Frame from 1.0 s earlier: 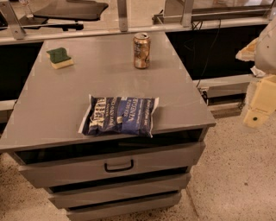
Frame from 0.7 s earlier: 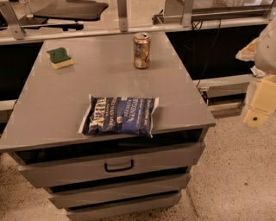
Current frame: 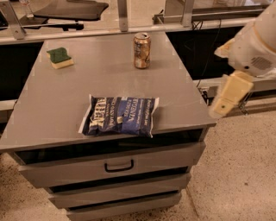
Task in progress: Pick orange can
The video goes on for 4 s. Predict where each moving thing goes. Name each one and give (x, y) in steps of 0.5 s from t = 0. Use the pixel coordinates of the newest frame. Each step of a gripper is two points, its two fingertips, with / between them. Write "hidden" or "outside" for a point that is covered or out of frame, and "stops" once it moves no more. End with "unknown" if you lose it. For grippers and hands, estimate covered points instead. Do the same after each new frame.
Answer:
orange can: (142, 50) (142, 50) (142, 50) (142, 50) (142, 50) (142, 50) (142, 50) (142, 46) (143, 41)
robot gripper: (214, 116)/(213, 104) (185, 96)/(186, 84) (164, 79)/(166, 70) (153, 73)/(157, 64) (143, 66)/(147, 57) (135, 62)/(140, 52) (131, 57)/(136, 47) (131, 50)/(136, 41) (132, 42)/(135, 35)

